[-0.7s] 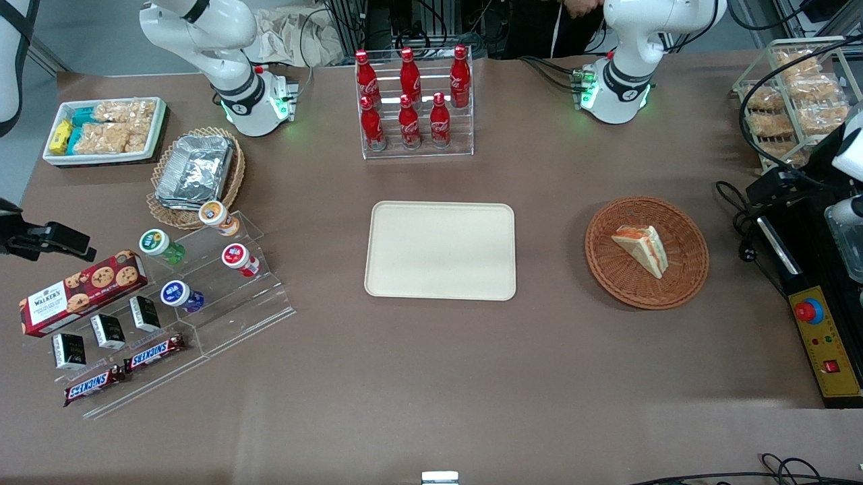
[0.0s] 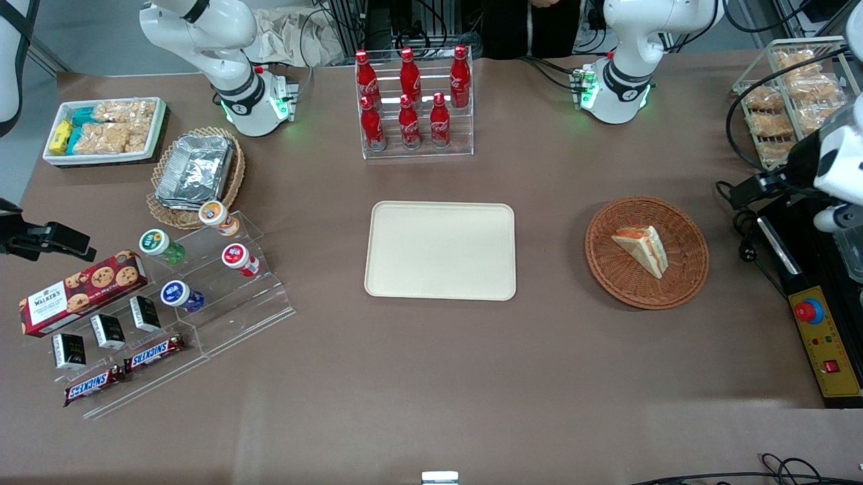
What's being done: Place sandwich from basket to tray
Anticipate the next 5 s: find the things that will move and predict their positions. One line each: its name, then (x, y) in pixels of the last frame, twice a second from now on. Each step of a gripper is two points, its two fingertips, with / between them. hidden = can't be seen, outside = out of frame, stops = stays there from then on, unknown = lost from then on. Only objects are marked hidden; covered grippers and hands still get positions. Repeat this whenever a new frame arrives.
triangular sandwich: (643, 249) (643, 249) (643, 249) (643, 249) (643, 249) (644, 237) (611, 217) (553, 218) (510, 233) (499, 246) (495, 252)
gripper: (733, 206)/(784, 192) (691, 227)/(720, 200) (660, 245)/(681, 217) (642, 252)/(660, 226) (637, 253)/(649, 234) (645, 238)/(653, 229) (617, 203)/(627, 197) (536, 192)/(547, 189) (508, 218)/(518, 216) (494, 241)/(502, 240) (487, 243)/(495, 242)

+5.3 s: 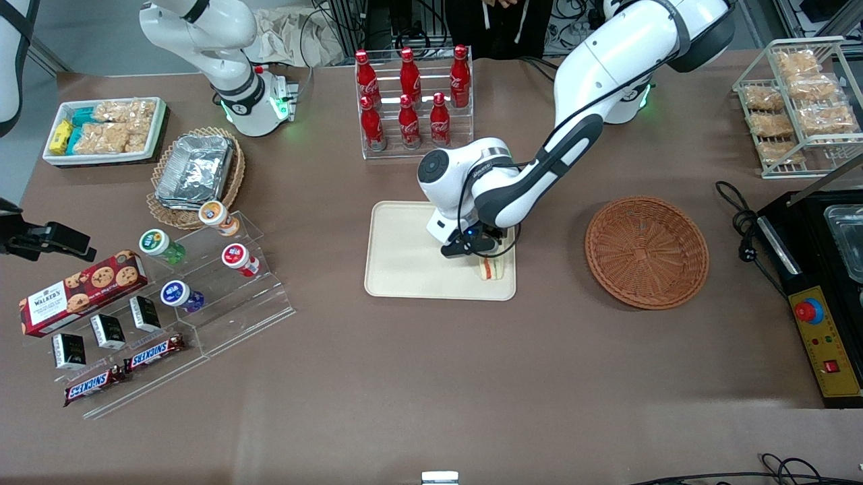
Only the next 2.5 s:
gripper: (483, 246)/(499, 243) (470, 253)/(504, 247) (481, 250)/(523, 229) (621, 230)/(667, 201) (726, 170)/(787, 161) (722, 146)/(781, 143)

